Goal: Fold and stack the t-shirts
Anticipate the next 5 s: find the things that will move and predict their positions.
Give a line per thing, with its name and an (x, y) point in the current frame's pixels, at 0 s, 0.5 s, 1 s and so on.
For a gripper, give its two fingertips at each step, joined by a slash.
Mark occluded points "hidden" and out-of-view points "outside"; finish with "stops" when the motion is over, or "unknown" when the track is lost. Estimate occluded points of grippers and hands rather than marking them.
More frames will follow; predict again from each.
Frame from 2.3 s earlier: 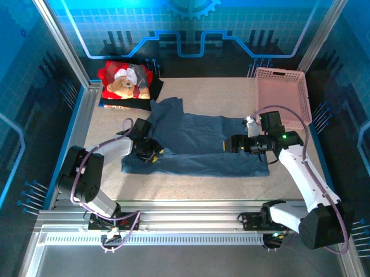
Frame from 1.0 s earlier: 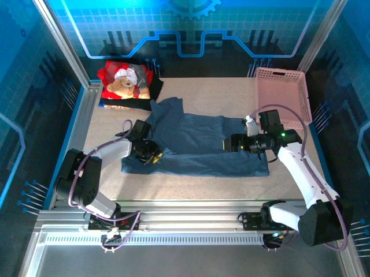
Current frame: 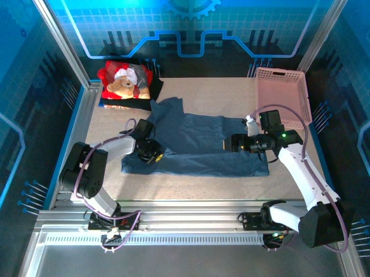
blue t-shirt: (193, 143) (193, 143) (192, 143) (191, 144) (190, 144) (190, 148) (191, 154) (192, 160) stops
robot's left gripper: (160, 157)/(161, 157) (162, 147)/(162, 147) (171, 135)/(172, 135) (164, 135)/(174, 127) (149, 158)/(153, 154) (142, 172)/(147, 165) (141, 186)/(147, 176) (140, 136)/(149, 124) (156, 112)/(165, 107) (156, 109)/(165, 106) (161, 108)/(162, 108)
robot's right gripper: (225, 145)/(241, 146) (225, 145)/(241, 146) (225, 145)/(241, 146) (228, 149)/(245, 152) (234, 161)/(246, 165) (234, 168)/(247, 170) (242, 178)/(256, 181) (241, 160)/(260, 165) (239, 144)/(258, 149) (240, 149)/(259, 154) (249, 141)/(268, 148)

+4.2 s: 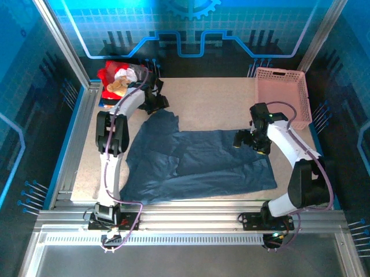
blue t-shirt: (193, 161) (192, 160) (192, 159) (189, 152) stops
robot's left gripper: (156, 111)/(165, 108) (158, 109)/(165, 107) (160, 105)/(161, 105) (146, 91)/(146, 91) (134, 101)/(134, 101) (134, 100)/(134, 100) (134, 104)/(135, 104) (134, 105)/(134, 105) (130, 106)/(130, 105) (120, 113)/(120, 113) (121, 115)/(121, 115)
robot's right gripper: (238, 146)/(257, 151) (244, 147)/(263, 154) (251, 134)/(268, 141) (249, 126)/(263, 130) (246, 123)/(258, 127) (246, 123)/(257, 126) (248, 124)/(258, 127) (251, 125)/(255, 126) (253, 126)/(257, 128) (246, 120)/(255, 124) (245, 116)/(255, 121)

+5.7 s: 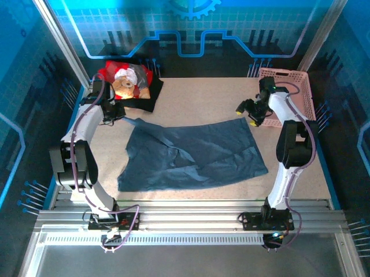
robot's left gripper: (120, 116)/(120, 116) (120, 115)/(121, 115) (120, 115)/(120, 115) (122, 114)/(123, 114) (127, 97)/(127, 97) (129, 99)/(129, 99) (129, 104)/(129, 104) (128, 132)/(129, 132) (125, 156)/(125, 156) (128, 161)/(128, 160) (132, 172)/(132, 171)
robot's right gripper: (238, 114)/(249, 123) (234, 112)/(245, 117) (238, 116)/(247, 119) (243, 117)/(244, 117) (249, 112)/(250, 112) (255, 108)/(255, 108) (256, 110)/(256, 110) (259, 122)/(259, 122) (262, 136)/(262, 136) (263, 140)/(263, 140) (264, 140)/(264, 140)

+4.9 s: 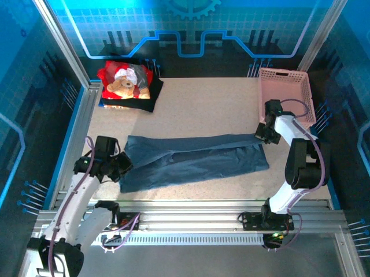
robot's left gripper: (130, 167)/(131, 167) (133, 183)/(134, 181) (132, 158)/(141, 148) (143, 145)/(149, 141) (136, 143)/(141, 139) (132, 131)/(144, 123) (149, 149)/(158, 144) (151, 152)/(158, 149) (152, 154)/(157, 153) (158, 153)/(158, 153) (164, 174)/(172, 174)
robot's right gripper: (264, 140)/(264, 140) (263, 140)/(264, 140) (252, 127)/(269, 134) (218, 139)/(234, 141) (217, 138)/(234, 142) (221, 133)/(238, 137) (212, 129)/(229, 127) (213, 134)/(229, 131) stops

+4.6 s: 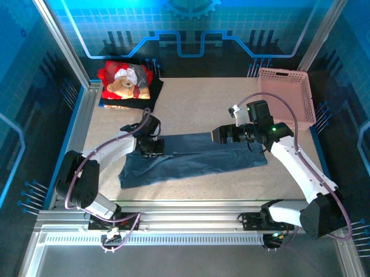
blue t-shirt: (190, 158) (190, 158) (190, 158) (190, 158) (190, 158) (190, 158) (193, 153) (194, 148) (193, 143) (193, 138) (193, 138)
robot's left gripper: (161, 154)/(161, 154) (166, 172)/(176, 173) (164, 164)/(166, 163) (174, 170)/(177, 170) (176, 162)/(187, 160) (135, 156)/(142, 149) (147, 157)/(150, 156) (173, 114)/(175, 114) (179, 96)/(181, 94) (180, 90)/(185, 83) (169, 58)/(179, 46)
robot's right gripper: (213, 135)/(229, 132) (213, 135)/(229, 133) (212, 134)/(228, 132) (212, 133)/(229, 131) (214, 131)/(231, 130) (237, 136)/(250, 139) (237, 159)/(241, 159) (224, 171)/(228, 171) (192, 174)/(195, 174) (174, 168)/(182, 170) (201, 132)/(215, 136)

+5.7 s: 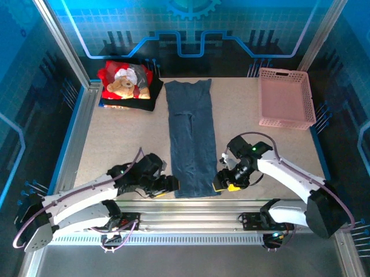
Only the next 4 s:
blue t-shirt: (193, 138) (193, 138) (193, 138) (192, 140) (191, 142) (190, 141) (189, 128) stops
robot's left gripper: (166, 191)/(178, 188) (173, 194)/(182, 190) (182, 193)/(186, 191) (179, 191)/(180, 191) (180, 193)/(180, 193) (180, 193)/(180, 192) (178, 148)/(179, 148) (174, 126)/(174, 126) (176, 124)/(176, 124)
robot's right gripper: (216, 190)/(229, 190) (213, 189)/(225, 190) (214, 192)/(222, 192) (218, 189)/(218, 189) (217, 187)/(217, 187) (218, 187)/(218, 187) (209, 147)/(209, 147) (206, 126)/(206, 126) (208, 123)/(208, 123)

